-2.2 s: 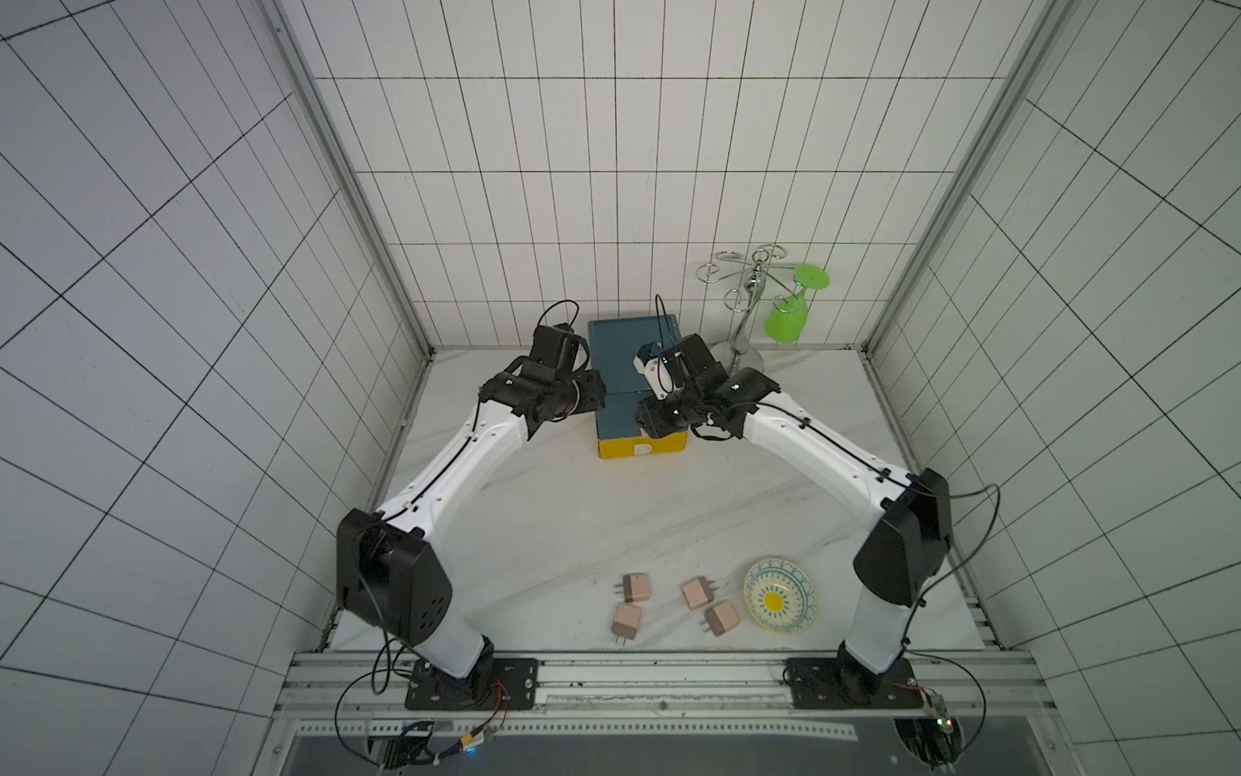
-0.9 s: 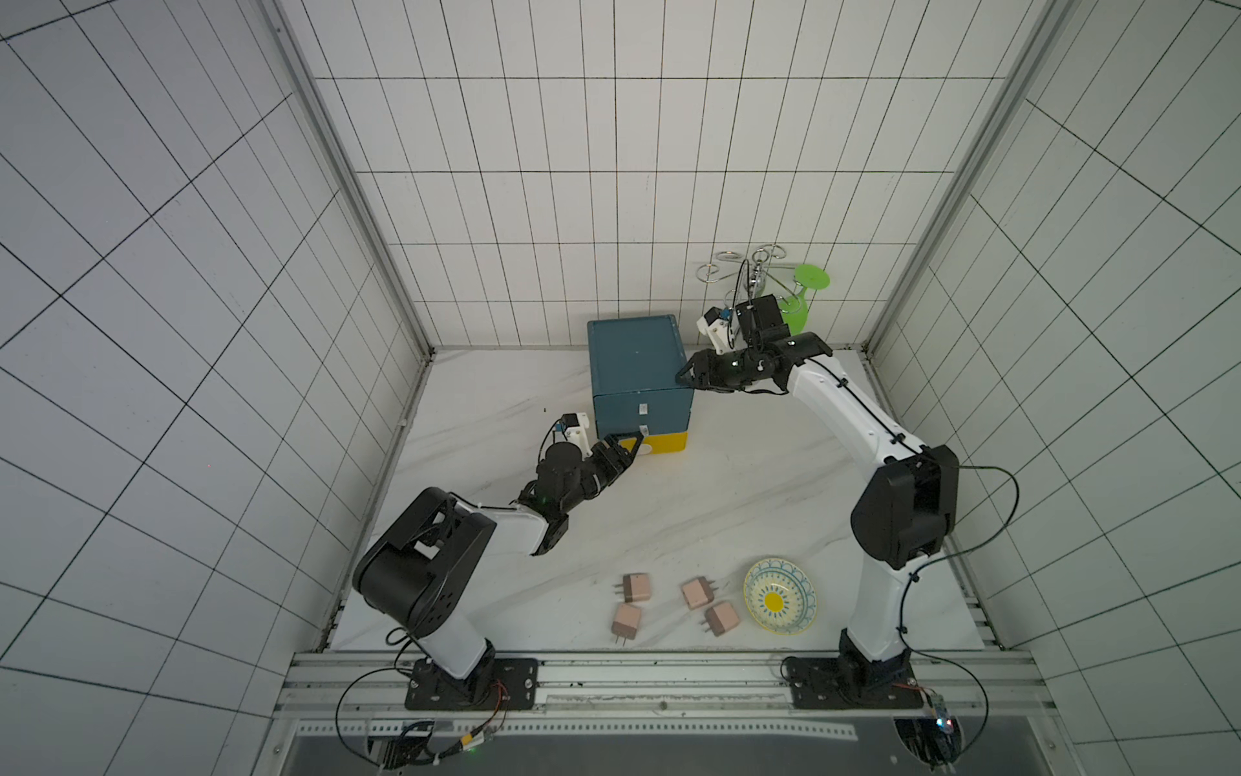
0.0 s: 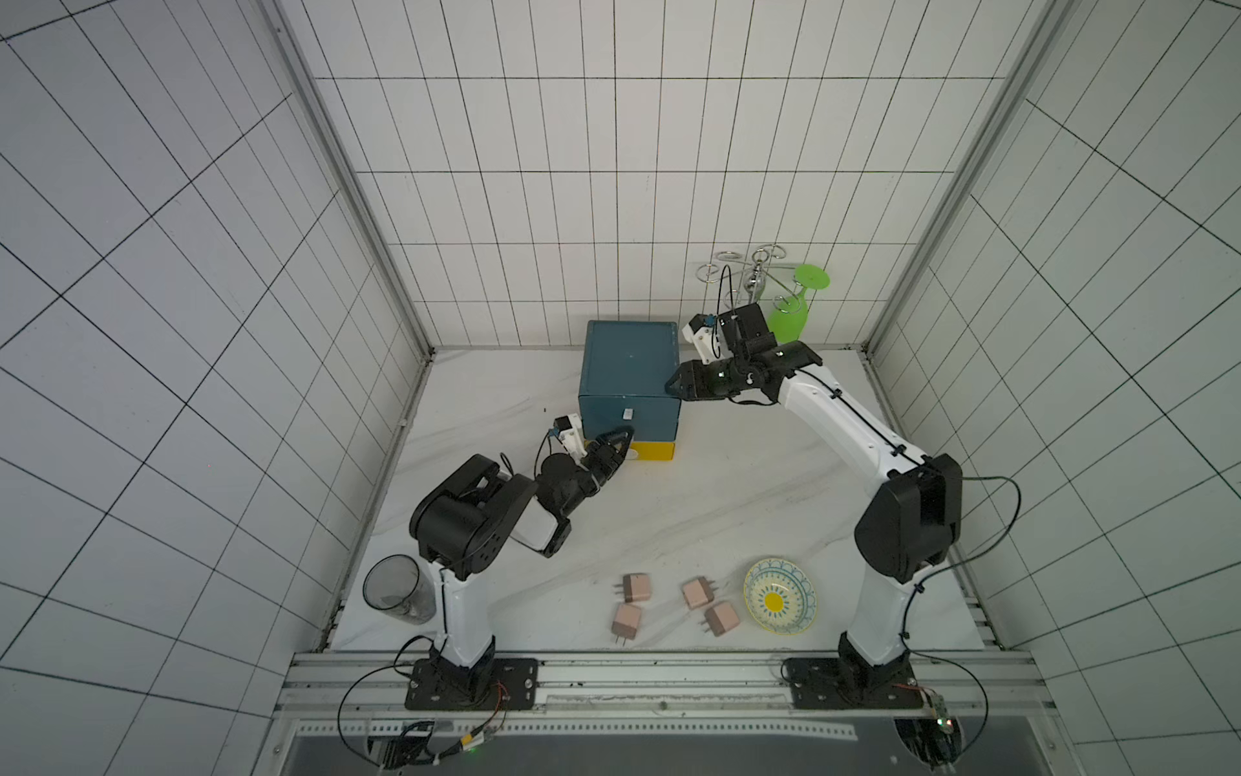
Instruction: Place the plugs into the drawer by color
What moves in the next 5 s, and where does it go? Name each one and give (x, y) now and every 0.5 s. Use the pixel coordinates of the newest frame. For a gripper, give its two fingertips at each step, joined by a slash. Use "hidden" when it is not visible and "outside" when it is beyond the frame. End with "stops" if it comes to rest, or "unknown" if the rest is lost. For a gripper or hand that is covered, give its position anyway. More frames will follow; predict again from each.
teal drawer: (630, 409) (633, 428) (636, 448) stops
robot's left gripper: (625, 439)/(631, 430) (631, 436)/(631, 435) (640, 482)/(640, 482) (637, 496)/(639, 495) (622, 520)/(636, 513) (603, 529)/(626, 526) (623, 567)/(661, 587) (620, 570)/(658, 599) (618, 574)/(648, 602) (626, 575)/(650, 596) (626, 560)/(652, 578)
robot's right gripper: (669, 387)/(684, 387) (670, 388)/(685, 388) (671, 387)/(687, 388) (670, 388)/(687, 389) (671, 389)/(690, 390) (698, 400)/(719, 401) (714, 498)/(734, 495) stops

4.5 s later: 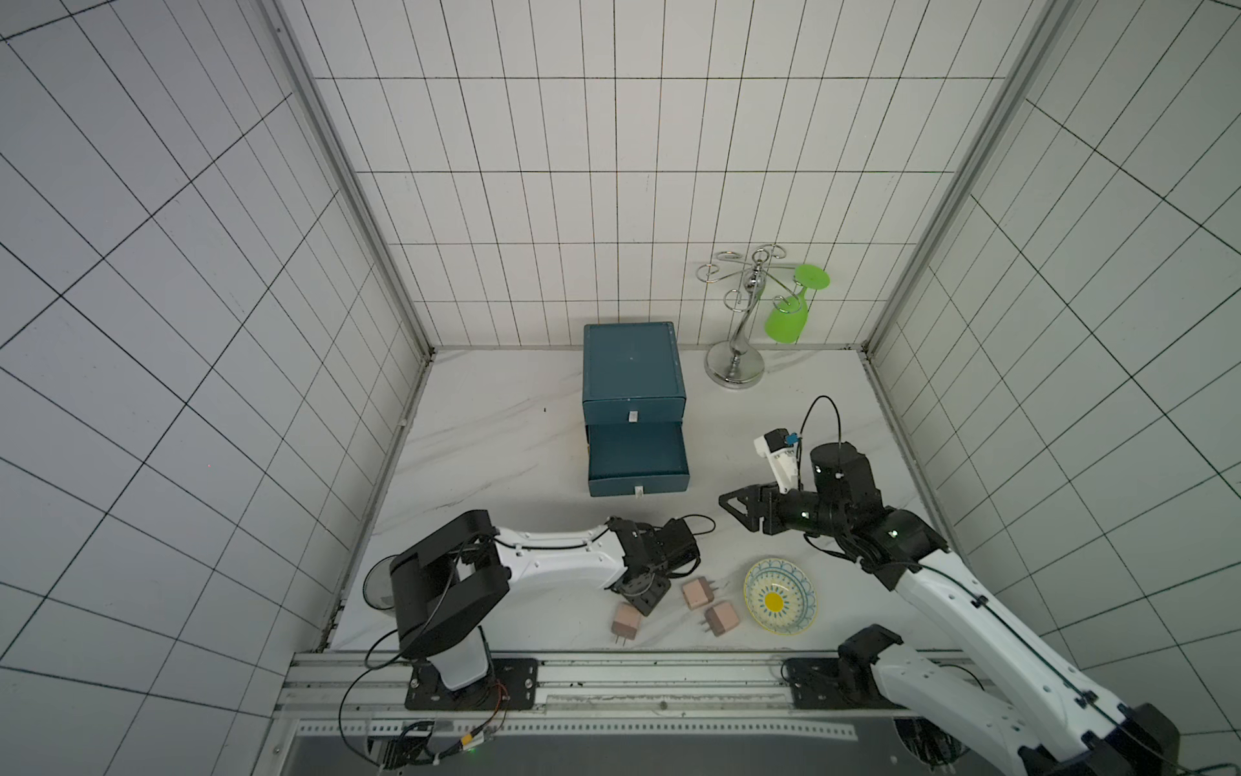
robot's left gripper: (626, 575)/(650, 597) (625, 561)/(650, 579) (636, 526)/(666, 540) (608, 452)/(639, 456) (605, 458)/(633, 464) (607, 452)/(638, 457) (611, 448)/(652, 455) (613, 513)/(650, 523) (607, 593)/(646, 611) (613, 611)/(645, 628) (625, 607)/(646, 618)
robot's right gripper: (719, 500)/(737, 496) (720, 500)/(738, 497) (721, 498)/(739, 495) (701, 514)/(715, 507) (712, 507)/(727, 499) (713, 505)/(729, 497) (710, 506)/(727, 498) (704, 554)/(724, 545) (697, 575)/(722, 564) (704, 556)/(730, 545) (709, 557)/(734, 546)

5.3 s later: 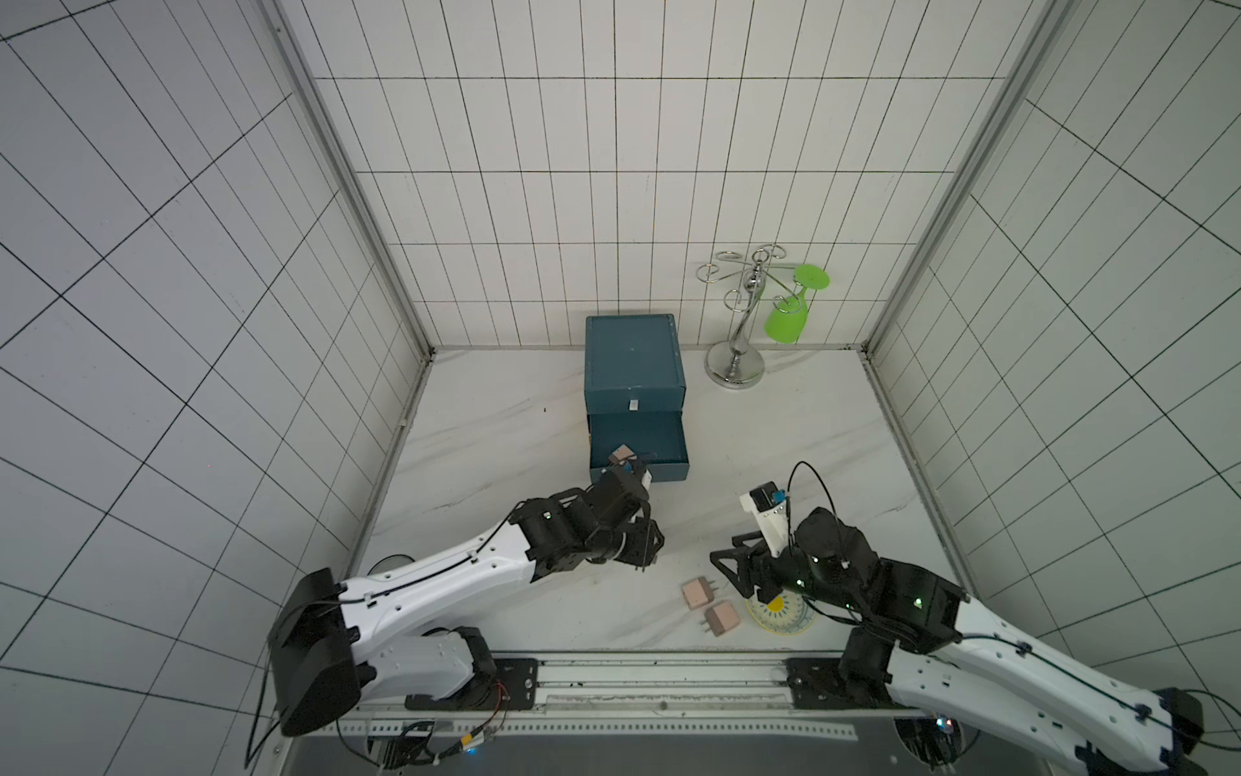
robot's left gripper: (641, 539)/(662, 544) (645, 444)/(667, 446) (654, 436)/(675, 438) (656, 427)/(676, 428) (652, 429)/(672, 430) (654, 432)/(674, 433) (650, 441)/(671, 444) (647, 450)/(668, 453) (652, 457)/(673, 460) (656, 446)/(677, 450) (651, 443)/(680, 448)
robot's right gripper: (711, 556)/(733, 542) (710, 537)/(733, 525) (724, 532)/(746, 520) (721, 535)/(744, 523) (719, 535)/(742, 523) (718, 536)/(741, 524) (717, 536)/(740, 524) (702, 506)/(725, 500) stops

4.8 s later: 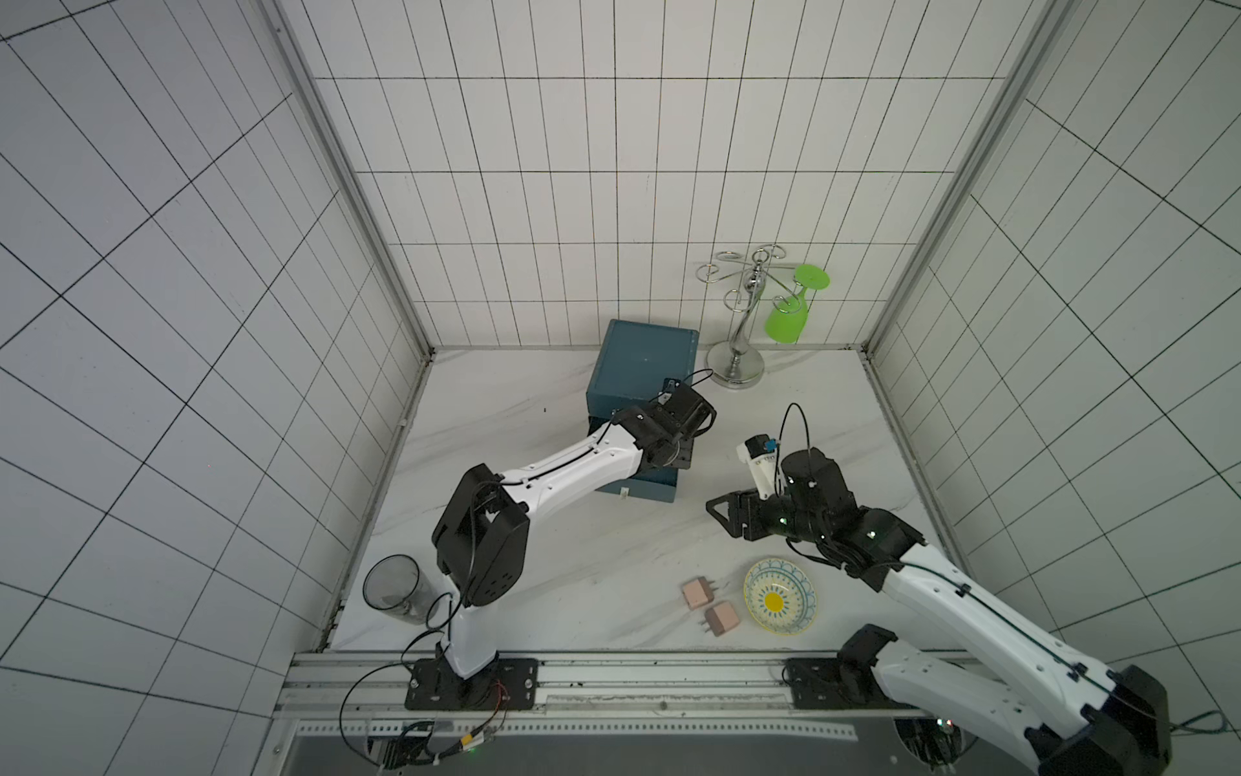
pink plug: (698, 592) (698, 592) (698, 592) (698, 592) hidden hidden hidden hidden hidden (644, 487) (648, 462)
robot's left gripper: (656, 445)/(678, 449) (649, 442)/(681, 446) (646, 435)/(689, 442) (580, 477)/(621, 486) (563, 466)/(607, 476) (568, 467)/(612, 477) (569, 468)/(613, 478) (568, 467)/(611, 478) (567, 467)/(611, 478) stops
robot's right gripper: (706, 506)/(728, 501) (707, 516)/(728, 511) (700, 599)/(726, 581) (701, 598)/(726, 576) (696, 611)/(718, 586) (685, 590)/(706, 564) (674, 597)/(693, 576) (668, 591)/(689, 563) (669, 583)/(682, 566) (642, 528)/(659, 516) (635, 467)/(654, 462)

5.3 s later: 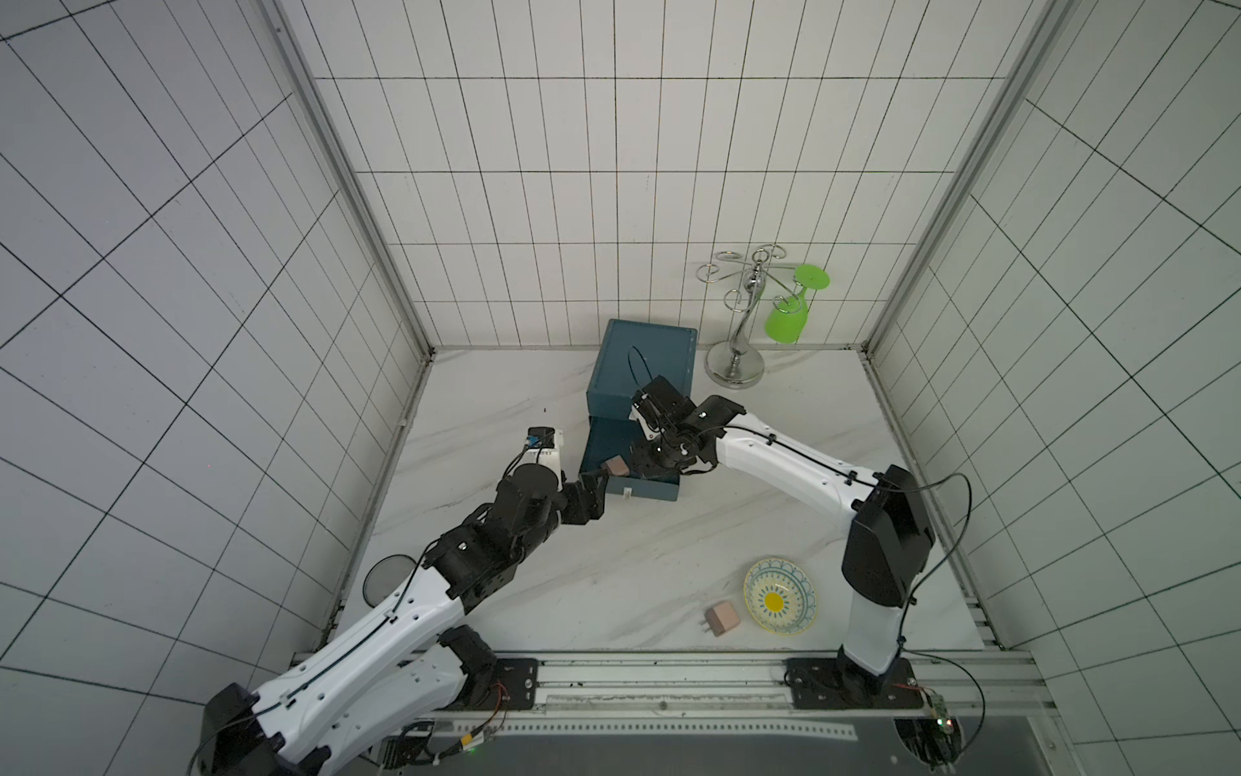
robot's left gripper: (565, 474)/(606, 473) (569, 475)/(609, 475) (573, 477)/(613, 477) (600, 483)/(633, 490) (683, 583)/(715, 627) (709, 591)/(742, 639) (709, 603)/(728, 633) (687, 580)/(704, 599) (625, 458)/(648, 465) (620, 447)/(641, 452) (620, 448)/(641, 453)
robot's right gripper: (636, 465)/(656, 461) (637, 465)/(656, 458) (643, 462)/(669, 453) (678, 460)/(706, 451) (749, 503)/(773, 504) (746, 504)/(768, 506) (748, 501)/(770, 503) (750, 500)/(773, 501) (741, 502)/(761, 501) stops

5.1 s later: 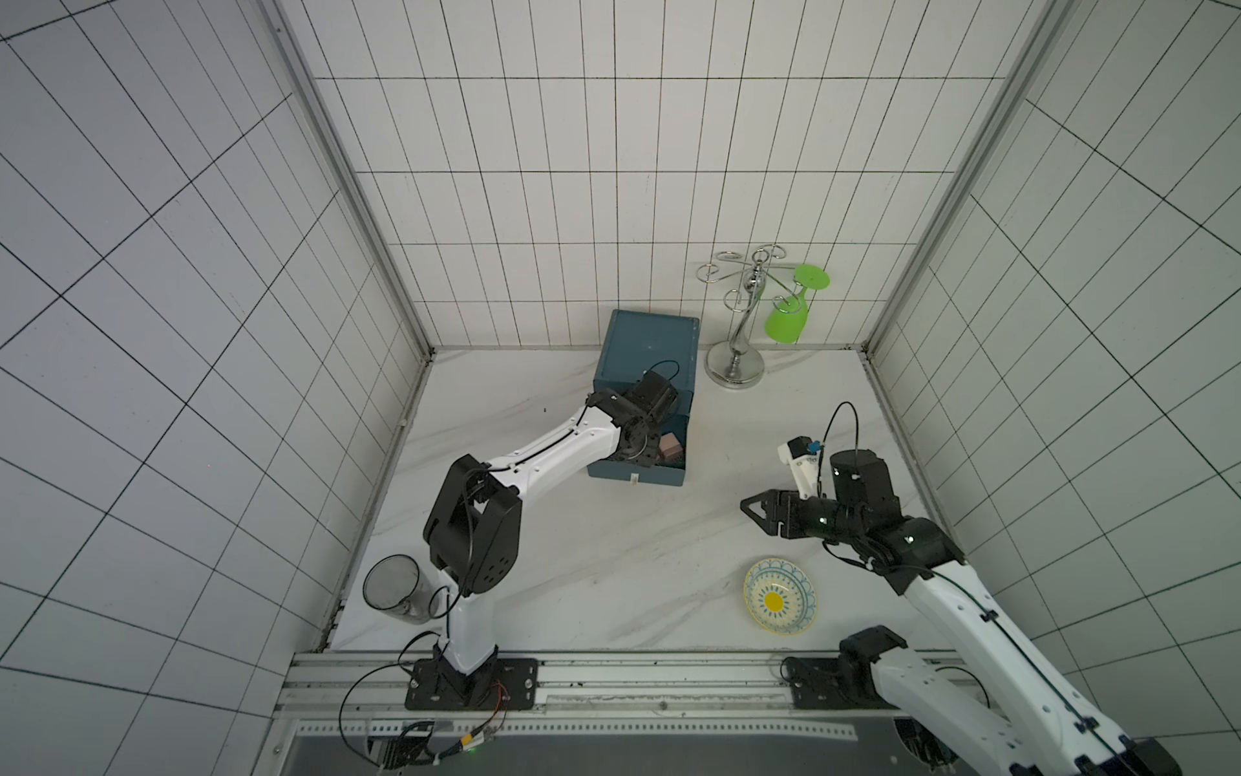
teal drawer: (638, 442) (638, 442) (638, 442) (645, 437) (649, 420) (648, 405) (648, 402) (648, 398) stops
robot's left gripper: (620, 448)/(644, 454) (619, 429)/(652, 433) (598, 348)/(634, 347) (595, 358)/(614, 360) (600, 358)/(612, 358) (601, 357)/(613, 358) (601, 358)/(613, 358) (602, 358)/(614, 359) (603, 359)/(615, 359) (549, 386)/(600, 389) (483, 469)/(534, 466)
robot's right gripper: (741, 504)/(761, 504) (730, 513)/(750, 513) (658, 505)/(677, 500) (637, 483)/(657, 476) (637, 455)/(659, 446) (629, 421)/(653, 410) (628, 432)/(652, 418) (622, 453)/(644, 439) (612, 424)/(634, 410) (656, 414)/(706, 387) (788, 466)/(841, 462)

